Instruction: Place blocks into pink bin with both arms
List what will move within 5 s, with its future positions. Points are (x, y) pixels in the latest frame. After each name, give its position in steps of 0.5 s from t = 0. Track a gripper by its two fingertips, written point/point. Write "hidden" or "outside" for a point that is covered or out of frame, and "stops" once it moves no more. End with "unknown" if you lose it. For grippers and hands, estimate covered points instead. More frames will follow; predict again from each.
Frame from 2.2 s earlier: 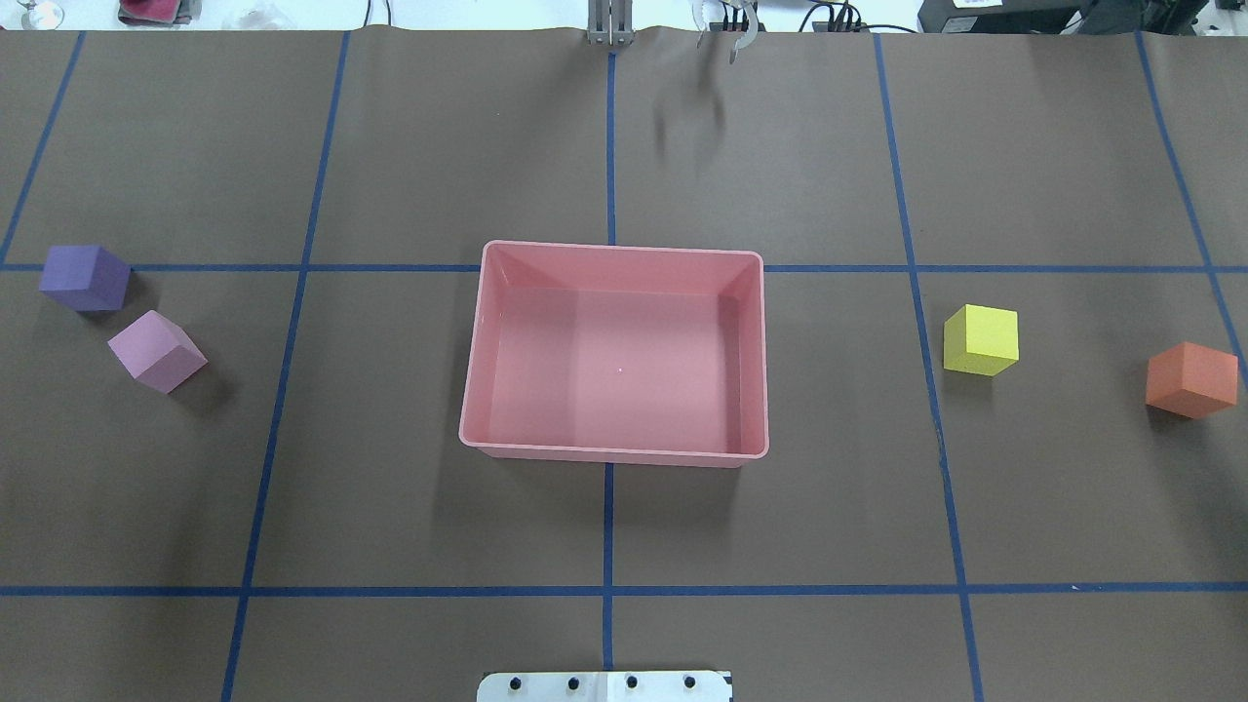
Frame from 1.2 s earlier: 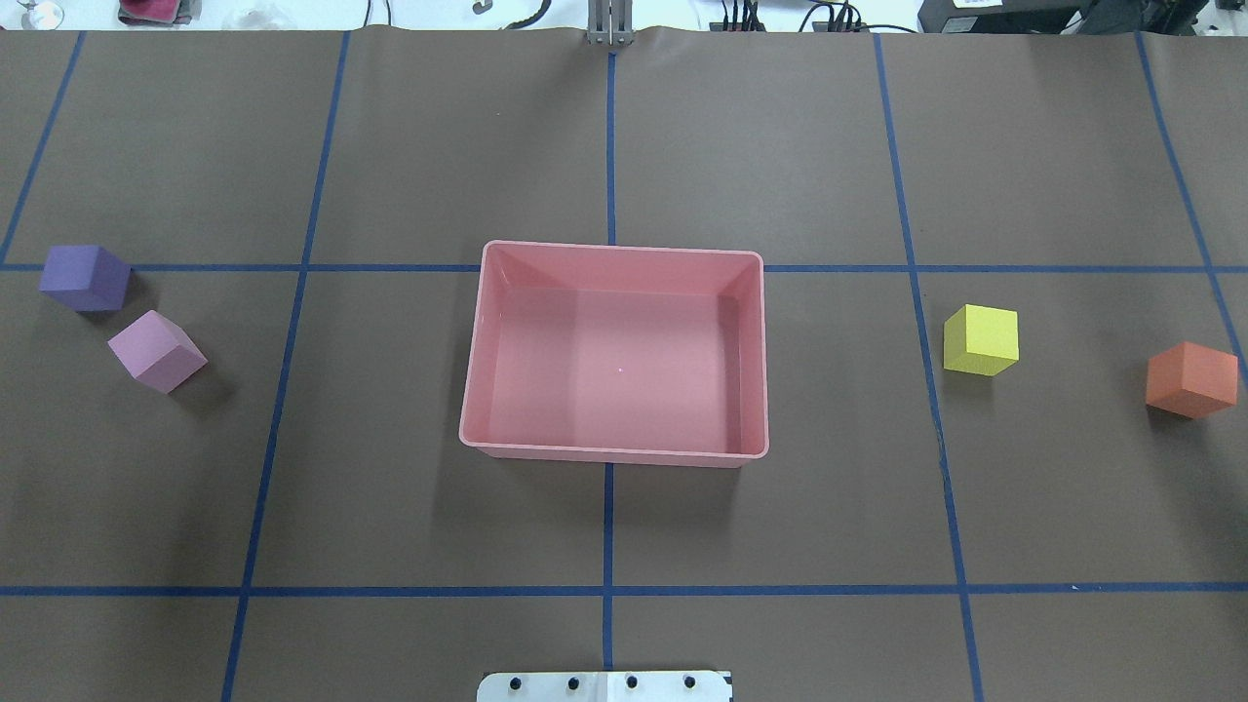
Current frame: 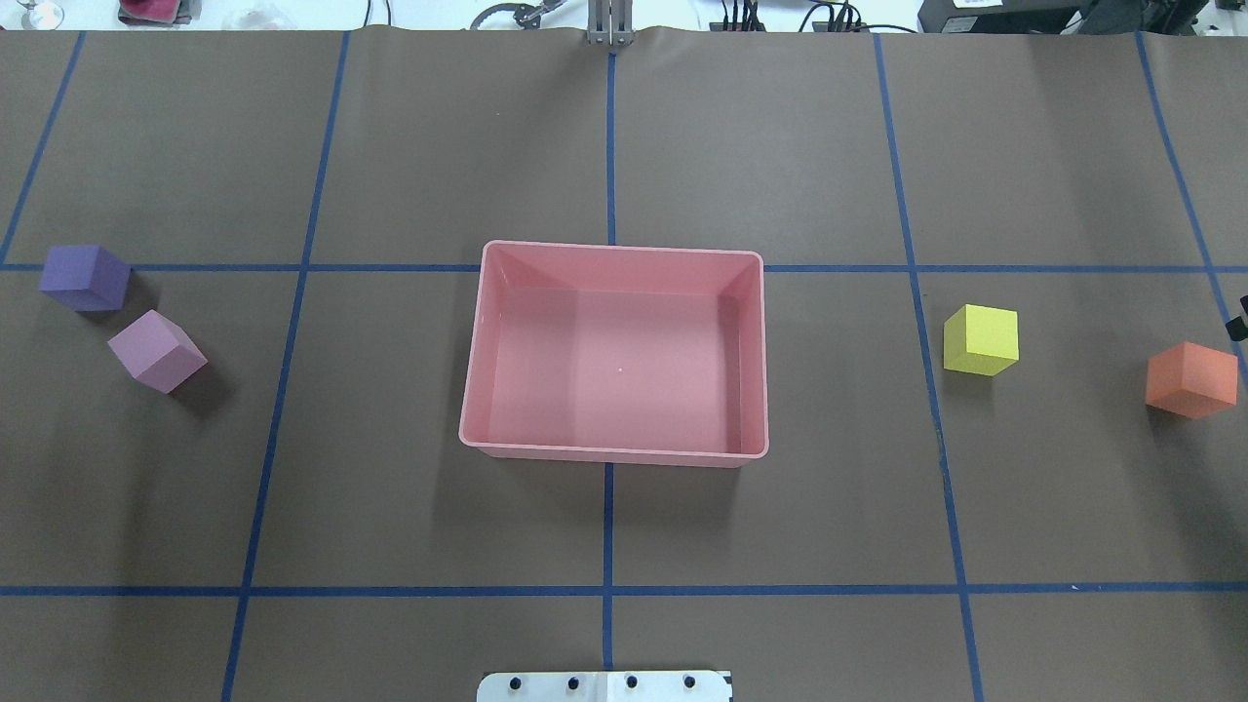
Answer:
orange block: (1191, 380) (1191, 380) (1190, 380) (1189, 380) (1163, 359) (1103, 307) (1025, 265) (921, 258) (832, 279) (766, 313) (725, 344)
robot's left gripper: outside outside outside outside outside outside/(45, 267) (49, 286)/(121, 281) (51, 291)/(123, 290) (55, 285)/(125, 285) (46, 270)/(116, 273) (33, 274)/(104, 278)
robot's right gripper: (1234, 334)/outside (1186, 342)/outside (1162, 350)/(1234, 365) (1160, 356)/(1228, 370) (1158, 354)/(1203, 364) (1096, 293)/(1139, 307) (1011, 235)/(1056, 254) (908, 222)/(953, 247) (815, 247)/(858, 274) (745, 285)/(788, 313) (689, 328)/(732, 355)

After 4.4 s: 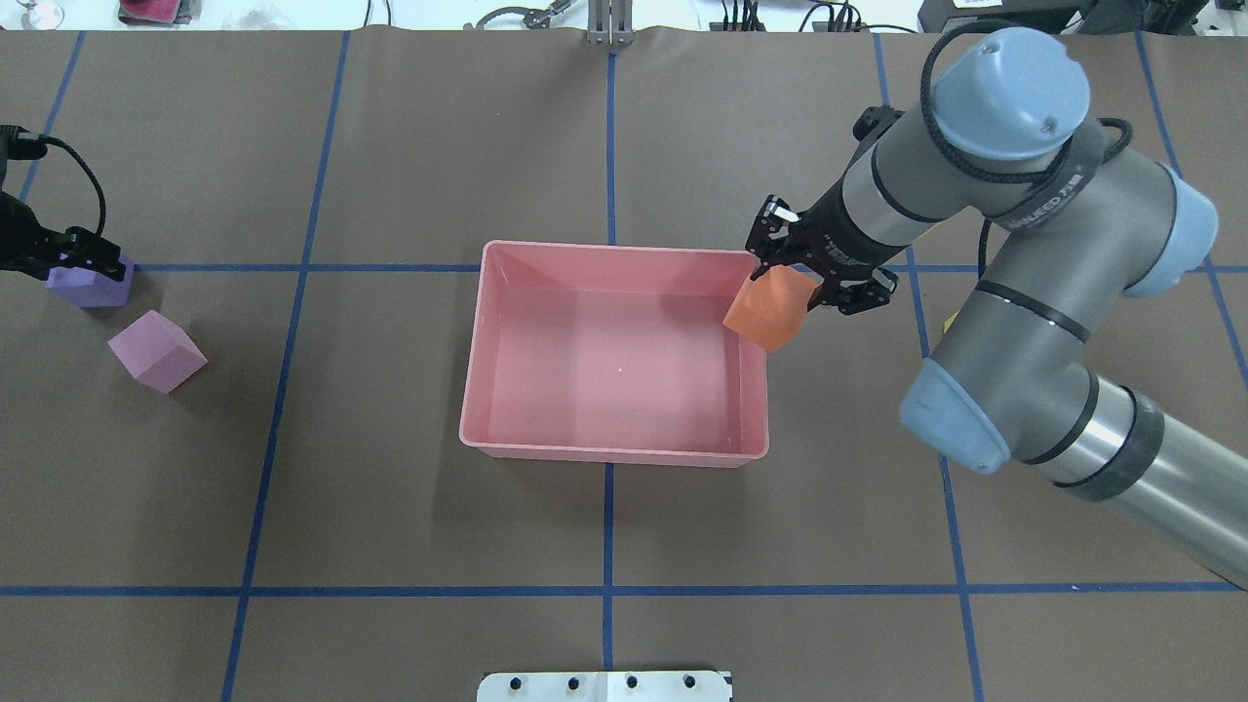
orange block: (772, 308) (731, 339) (693, 369) stops
purple block: (90, 277) (90, 277) (90, 277) (93, 277) (182, 288) (311, 305) (441, 322) (504, 342) (530, 365) (551, 388) (548, 404)
robot's left gripper: (49, 272)/(119, 274) (34, 273)/(105, 277) (36, 277)/(107, 280) (59, 278)/(121, 280) (98, 265)/(144, 265) (202, 221)/(254, 210) (408, 296)/(463, 280) (500, 372)/(555, 362) (520, 385)/(572, 376) (527, 392)/(578, 383) (518, 391)/(592, 378)
robot's right gripper: (758, 278)/(801, 306) (693, 323)/(736, 351) (675, 337)/(731, 372) (702, 297)/(771, 342) (860, 239)/(931, 280) (968, 267)/(1044, 293) (1008, 294)/(1086, 312) (998, 307)/(1073, 322) (970, 329)/(1044, 343) (955, 347)/(1028, 359) (955, 351)/(1026, 362)

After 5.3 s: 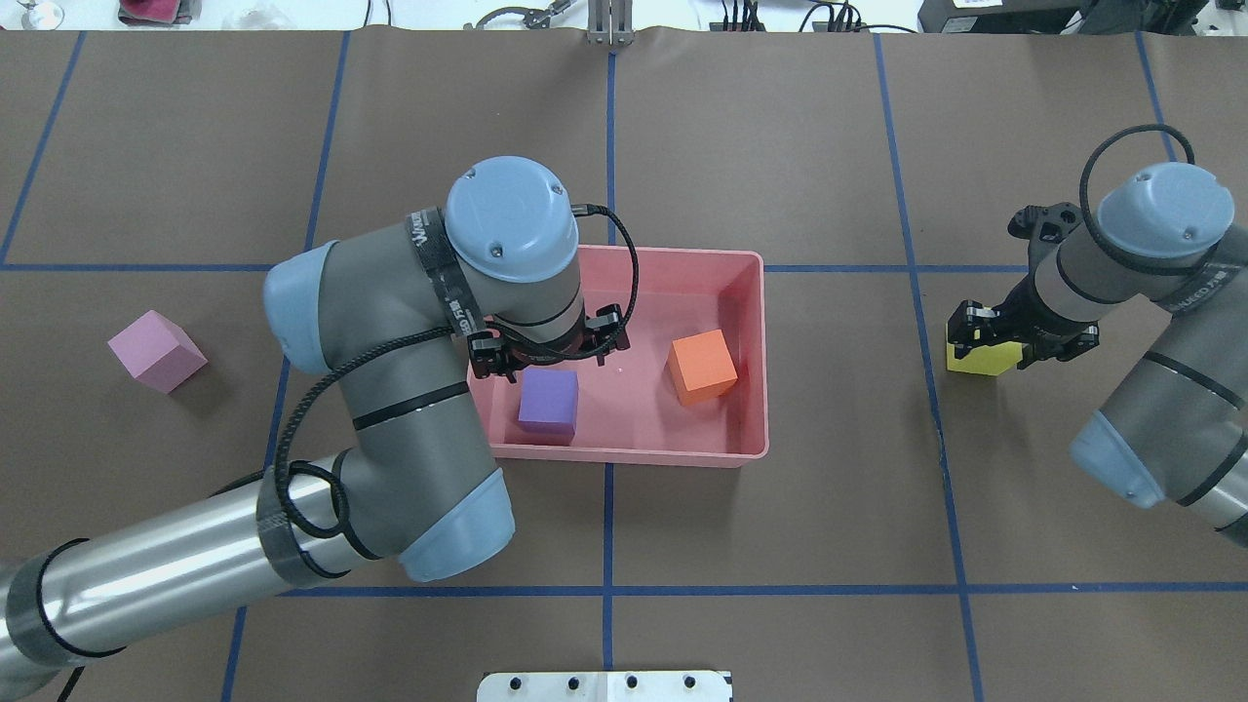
yellow block: (985, 341) (957, 315) (829, 289) (698, 331) (662, 381) (636, 416) stops
robot's left gripper: (513, 374)/(593, 360) (336, 341)/(423, 337) (126, 315)/(214, 330) (63, 313)/(139, 339) (84, 320)/(154, 348) (99, 315)/(163, 348) (110, 315)/(169, 349) (129, 318)/(187, 350) (147, 320)/(194, 359) (128, 299)/(173, 342) (118, 303)/(165, 346)
robot's right gripper: (958, 353)/(1016, 362) (940, 331)/(985, 338) (804, 275)/(851, 293) (660, 339)/(708, 359) (620, 408)/(667, 424) (616, 434)/(664, 448) (600, 427)/(680, 450) (622, 407)/(701, 432) (642, 390)/(721, 415) (714, 355)/(794, 375) (793, 335)/(874, 348)

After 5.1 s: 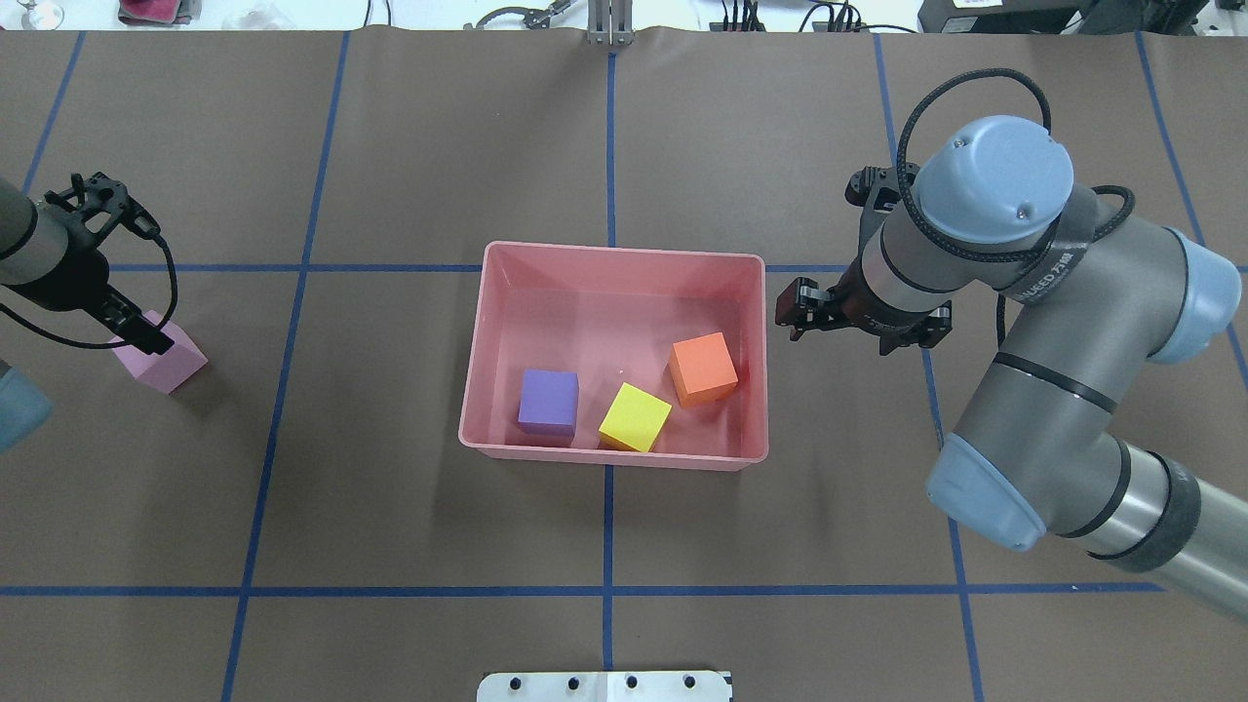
light pink block: (158, 351) (158, 351) (158, 351) (158, 351) (172, 348) (252, 331) (422, 306) (547, 299) (606, 297) (603, 310) (603, 315)
robot's left gripper: (118, 304)/(165, 346) (122, 307)/(169, 349) (126, 316)/(173, 356) (135, 330)/(181, 369) (142, 334)/(186, 371) (219, 314)/(253, 335) (419, 293)/(467, 302) (540, 293)/(591, 299) (587, 290)/(634, 294) (585, 307)/(630, 313) (581, 311)/(627, 317)
robot's right gripper: (796, 335)/(878, 347) (799, 335)/(880, 347) (798, 335)/(879, 347) (799, 335)/(880, 347) (813, 333)/(894, 346) (857, 327)/(939, 338) (940, 317)/(1024, 320) (969, 317)/(1053, 318) (979, 318)/(1063, 319) stops

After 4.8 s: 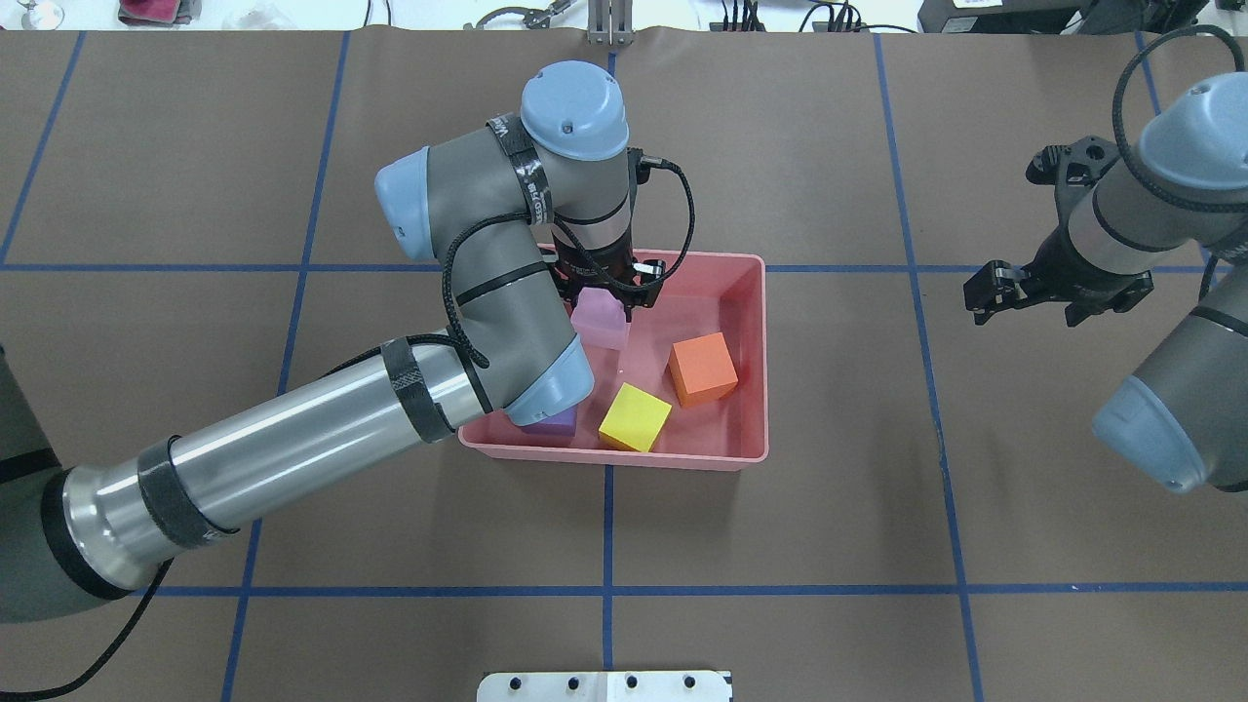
robot's left gripper: (582, 310)/(627, 316) (579, 307)/(636, 314) (512, 267)/(588, 275) (212, 236)/(283, 256) outside outside outside outside outside outside outside
robot's right gripper: (979, 319)/(1064, 319) (983, 316)/(1067, 318) (1010, 309)/(1095, 311) (1120, 276)/(1203, 279) (1237, 268)/outside outside outside outside outside outside outside

